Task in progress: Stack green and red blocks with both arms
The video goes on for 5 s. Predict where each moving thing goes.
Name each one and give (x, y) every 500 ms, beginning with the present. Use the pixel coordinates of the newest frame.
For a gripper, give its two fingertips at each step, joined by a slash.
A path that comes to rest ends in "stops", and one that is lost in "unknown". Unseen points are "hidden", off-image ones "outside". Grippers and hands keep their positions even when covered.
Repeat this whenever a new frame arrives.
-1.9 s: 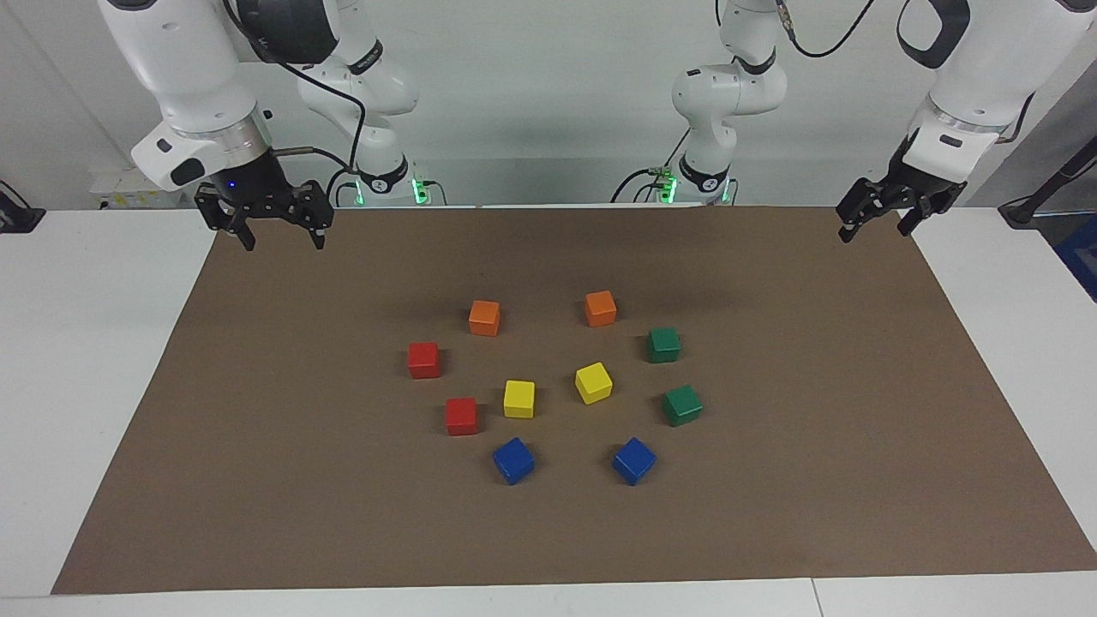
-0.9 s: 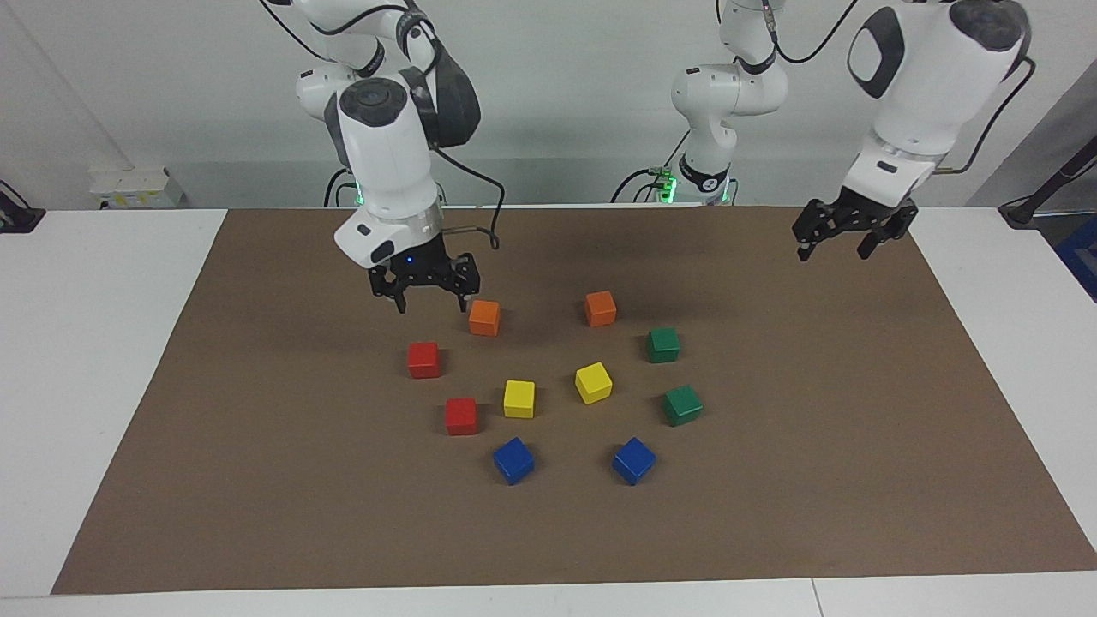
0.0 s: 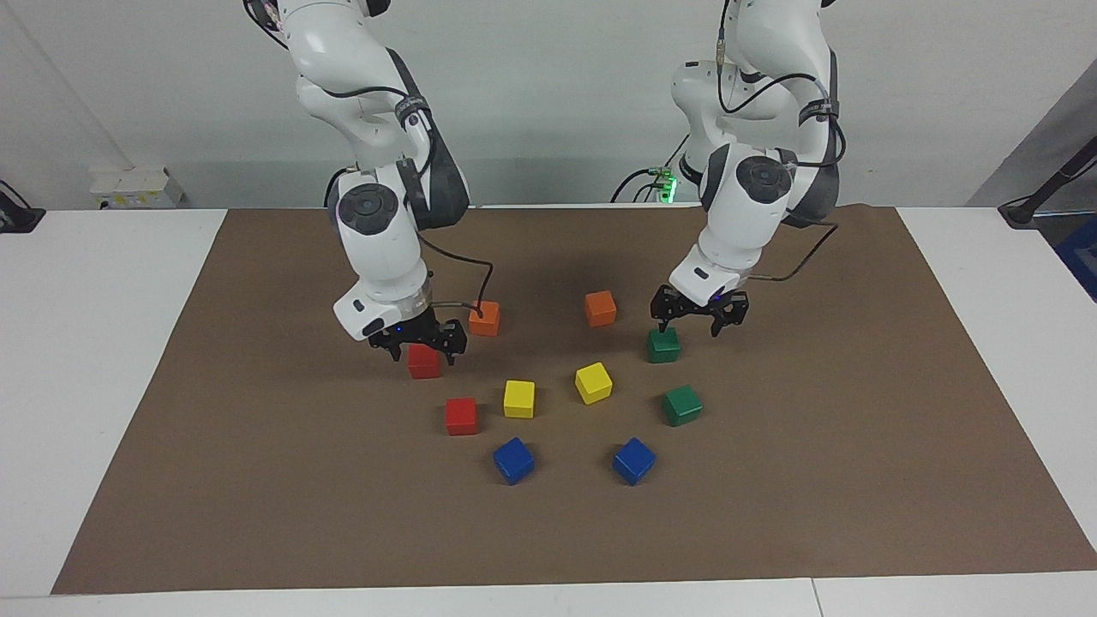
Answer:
red block: (423, 360) (423, 360) (423, 360) (423, 360) (423, 360) (423, 360) (423, 361) (398, 365) (328, 367) (273, 371) (273, 378)
green block: (663, 344) (663, 344) (663, 344) (664, 344) (685, 344) (741, 342) (823, 335) (859, 338) stops
robot's left gripper: (665, 330)/(713, 334) (644, 343)/(691, 347) (642, 348)/(687, 352) (643, 351)/(683, 353) (655, 355)/(681, 355) (761, 347)/(787, 344) (851, 338)/(876, 337) (842, 348)/(866, 348) (842, 352)/(866, 352) (842, 353)/(868, 352) (843, 345)/(887, 346)
robot's right gripper: (400, 358)/(450, 362) (408, 371)/(455, 378) (409, 378)/(456, 384) (391, 379)/(437, 384) (398, 372)/(445, 374) (397, 371)/(445, 366) (397, 362)/(443, 357) (402, 360)/(437, 357) (302, 367)/(334, 361) (255, 371)/(286, 366) (261, 374)/(291, 370)

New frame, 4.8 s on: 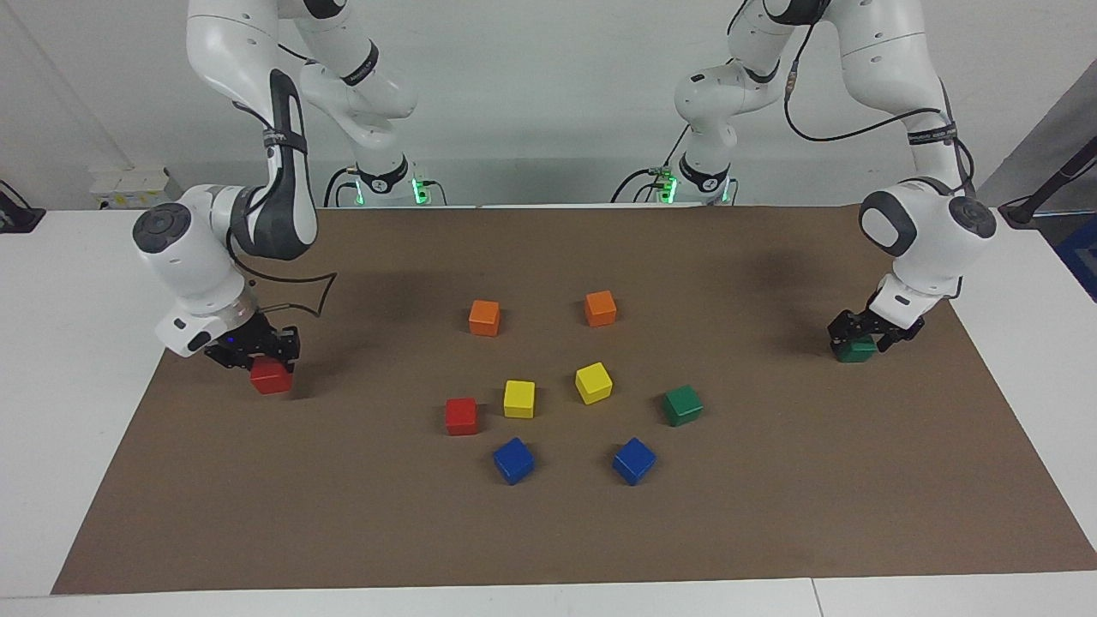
green block: (682, 405) (682, 405) (682, 405) (682, 405) (682, 405) (682, 405) (684, 406) (686, 406) (766, 385) (872, 349) (887, 337)
robot's left gripper: (837, 351)/(878, 350) (853, 339)/(900, 340) (749, 358)/(795, 348) (690, 390)/(732, 373) (674, 417)/(715, 399) (665, 418)/(705, 401) (664, 416)/(699, 404) (676, 413)/(701, 404) (781, 378)/(808, 371) (872, 342)/(901, 342) (866, 341)/(894, 341)
robot's right gripper: (258, 374)/(288, 370) (265, 378)/(294, 374) (269, 385)/(298, 381) (270, 383)/(299, 379) (250, 378)/(301, 371) (239, 347)/(300, 336) (359, 346)/(419, 343) (418, 367)/(474, 369) (429, 390)/(479, 392) (434, 408)/(482, 410) (436, 413)/(482, 415)

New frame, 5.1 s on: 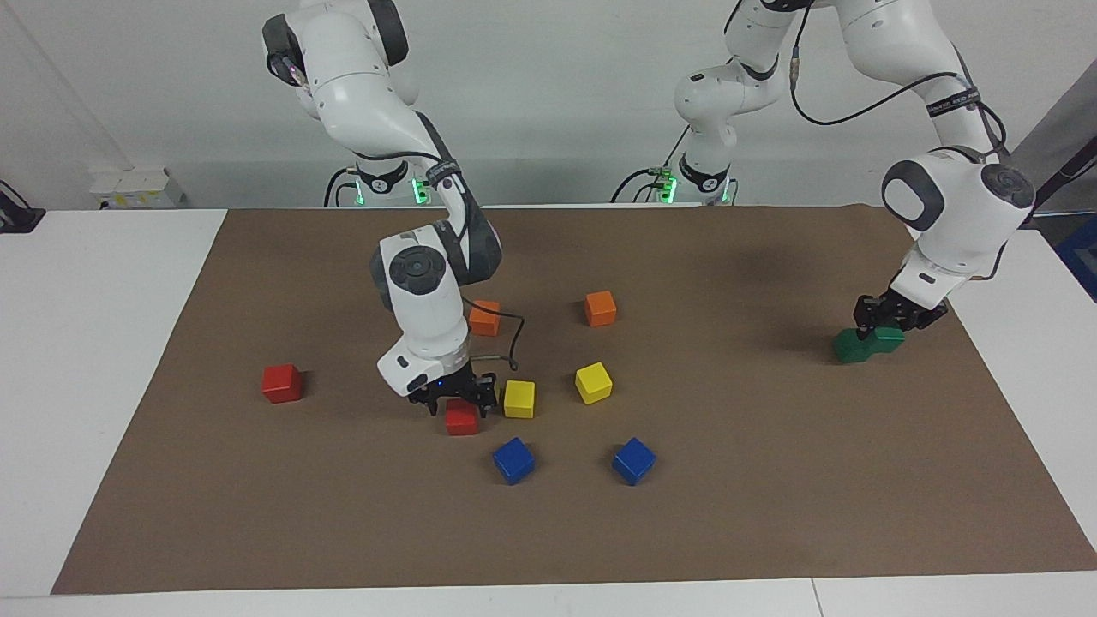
red block: (461, 416) (461, 416) (440, 408) (398, 383) (322, 346) (273, 346) (262, 361) (261, 374) stops
robot's left gripper: (864, 338)/(892, 339) (860, 340)/(886, 340) (859, 341)/(885, 340) (856, 341)/(882, 340) (855, 341)/(881, 341) (862, 330)/(908, 331) (885, 302)/(937, 304) (871, 262)/(924, 261) (858, 243)/(911, 240) stops
robot's right gripper: (436, 413)/(482, 415) (439, 415)/(483, 416) (445, 414)/(473, 415) (389, 383)/(421, 382) (300, 336)/(335, 333) (262, 344)/(295, 340) (249, 365)/(282, 362) (251, 376)/(282, 373) (255, 373)/(285, 371) stops

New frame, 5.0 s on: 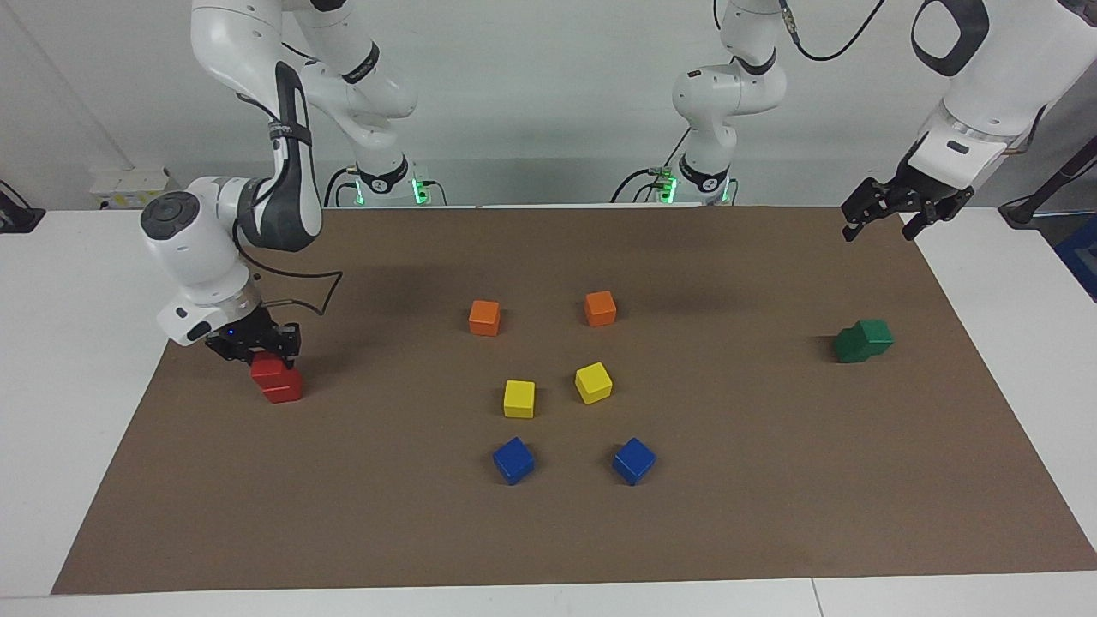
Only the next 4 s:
robot's right gripper: (259, 369)/(289, 366) (257, 373)/(287, 370) (257, 373)/(288, 370) (243, 371)/(296, 365) (220, 327)/(283, 318) (239, 259)/(304, 252) (263, 256)/(327, 249) (280, 258)/(343, 251) (266, 252)/(330, 246)

